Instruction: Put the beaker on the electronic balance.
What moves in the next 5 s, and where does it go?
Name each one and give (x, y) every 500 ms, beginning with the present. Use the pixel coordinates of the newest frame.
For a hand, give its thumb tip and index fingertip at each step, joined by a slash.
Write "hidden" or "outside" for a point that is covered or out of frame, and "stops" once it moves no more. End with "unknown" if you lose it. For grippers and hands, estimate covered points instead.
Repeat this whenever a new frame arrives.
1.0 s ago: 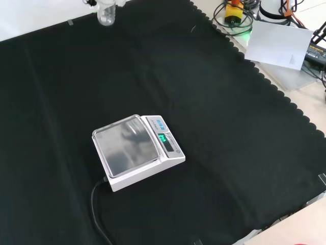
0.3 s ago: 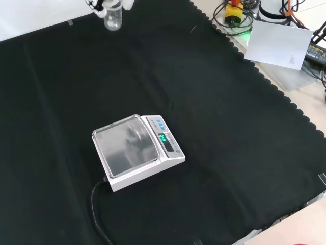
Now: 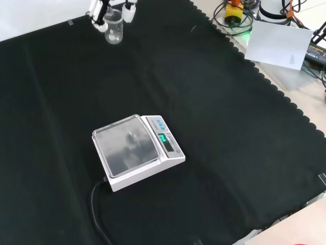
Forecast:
clear glass beaker: (114, 27) (119, 55) (128, 82) (127, 92) (126, 102) (126, 102) (126, 102) (134, 111) (160, 118) (148, 121) (140, 126)
white five-fingered robot hand: (127, 19)/(104, 29) (132, 46)/(111, 60) (141, 71)/(121, 88) (140, 82)/(120, 98) (139, 92)/(120, 108) (139, 92)/(120, 108) (139, 92)/(120, 108) (146, 101)/(128, 118) (170, 108)/(155, 126) (159, 112)/(142, 128) (151, 116)/(134, 133)

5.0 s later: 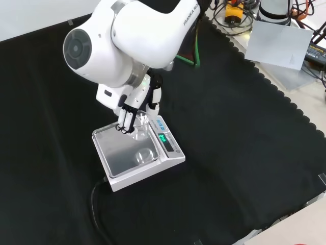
clear glass beaker: (140, 126) (133, 131) (135, 132) stops
white five-fingered robot hand: (151, 116)/(134, 133) (145, 121)/(127, 138) (146, 122)/(129, 139) (146, 122)/(129, 139) (147, 122)/(122, 139) (156, 122)/(118, 142) (161, 115)/(115, 136) (162, 80)/(137, 91) (162, 46)/(154, 49) (162, 18)/(154, 18) (167, 2)/(158, 1)

